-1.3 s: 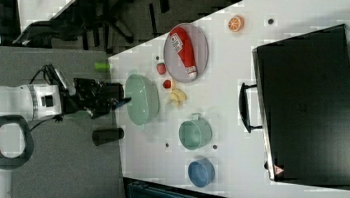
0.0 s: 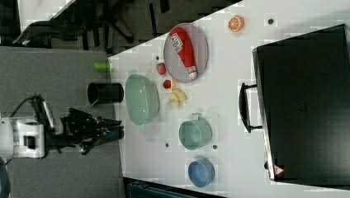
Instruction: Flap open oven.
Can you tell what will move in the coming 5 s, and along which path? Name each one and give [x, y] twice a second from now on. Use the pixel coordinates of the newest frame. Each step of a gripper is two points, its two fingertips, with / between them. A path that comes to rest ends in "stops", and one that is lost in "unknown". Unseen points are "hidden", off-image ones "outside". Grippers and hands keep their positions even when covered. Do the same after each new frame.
oven door with black handle: [259, 107] [259, 107] [259, 107] [259, 107] [259, 107] [259, 107] [258, 107] [257, 107] [253, 106] [250, 105] [249, 105]
black robot gripper: [121, 122]/[120, 128] [142, 125]/[144, 130] [187, 122]/[192, 126] [216, 119]/[222, 122] [236, 115]/[242, 117] [254, 112]/[260, 113] [256, 111]/[260, 112] [256, 110]/[259, 112] [248, 110]/[250, 112] [239, 110]/[241, 112] [234, 113]/[236, 115]

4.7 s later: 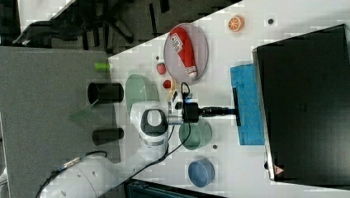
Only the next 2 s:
black robot gripper: [236, 110]/[237, 112] [222, 112]/[224, 114] [196, 109]/[198, 112] [170, 107]/[172, 111] [156, 106]/[159, 110]

